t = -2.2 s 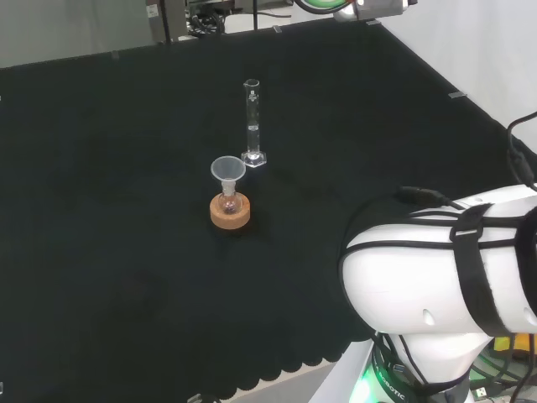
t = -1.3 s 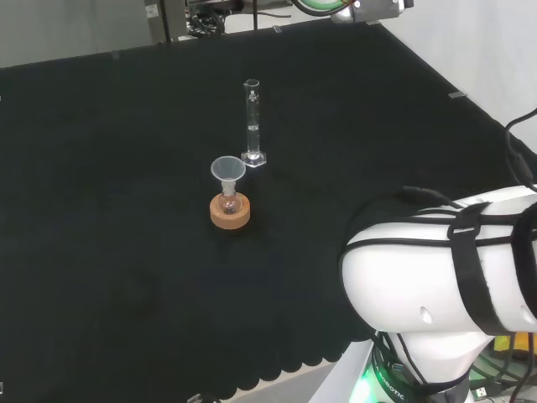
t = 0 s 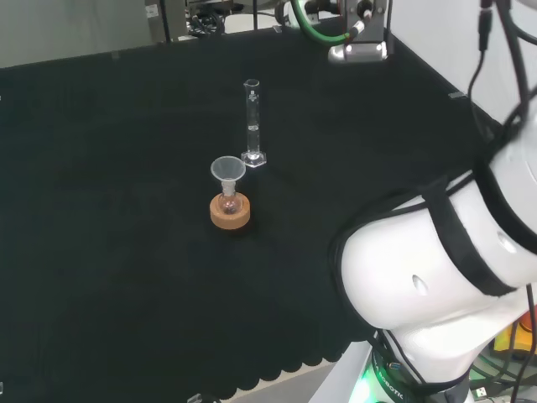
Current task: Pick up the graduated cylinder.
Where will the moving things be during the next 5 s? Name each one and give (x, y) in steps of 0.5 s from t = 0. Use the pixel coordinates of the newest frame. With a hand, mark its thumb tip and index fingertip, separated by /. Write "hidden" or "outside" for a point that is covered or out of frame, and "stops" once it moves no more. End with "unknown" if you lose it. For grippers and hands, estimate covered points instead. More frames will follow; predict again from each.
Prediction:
robot hand: (278, 14)/(289, 0) (275, 32)/(285, 10) (267, 38)/(278, 11) (263, 49)/(273, 20) (278, 94)/(284, 63) (275, 109)/(280, 76) (266, 115)/(266, 84) (258, 120)/(254, 90) (253, 124)/(249, 93) (248, 128)/(243, 97) (248, 128)/(243, 98)

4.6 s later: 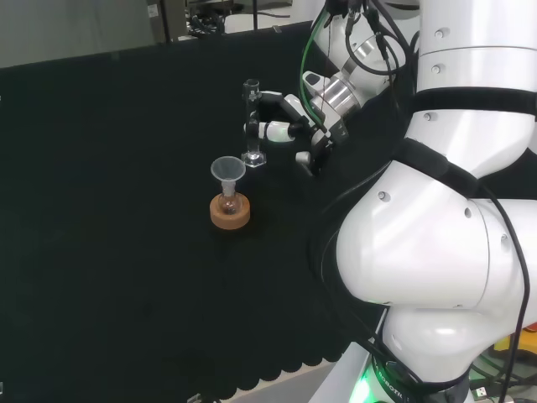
glass graduated cylinder: (253, 124) (253, 124) (253, 124) (253, 125) (251, 124) (250, 123) (249, 123) (254, 120) (260, 115) (265, 106) (272, 98)
robot hand: (247, 128)/(243, 98) (248, 128)/(243, 98) (244, 130)/(239, 101) (239, 132)/(235, 104) (238, 131)/(233, 108) (241, 129)/(236, 108) (242, 129)/(237, 109) (248, 125)/(243, 107) (252, 119)/(250, 102) (257, 110)/(254, 94) (263, 104)/(258, 86)

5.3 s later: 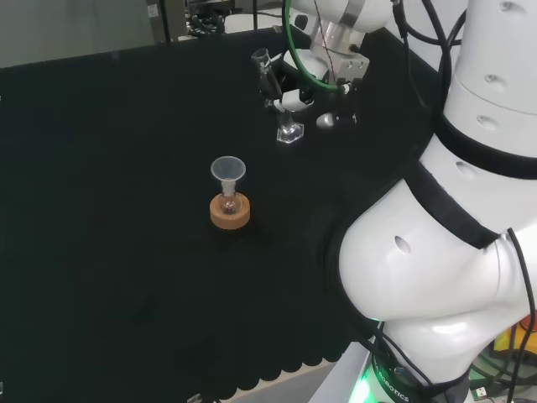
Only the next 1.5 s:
glass graduated cylinder: (276, 97) (286, 115) (293, 127) (296, 134)
robot hand: (267, 105)/(259, 86) (278, 125)/(268, 102) (284, 136)/(274, 113) (286, 144)/(277, 120)

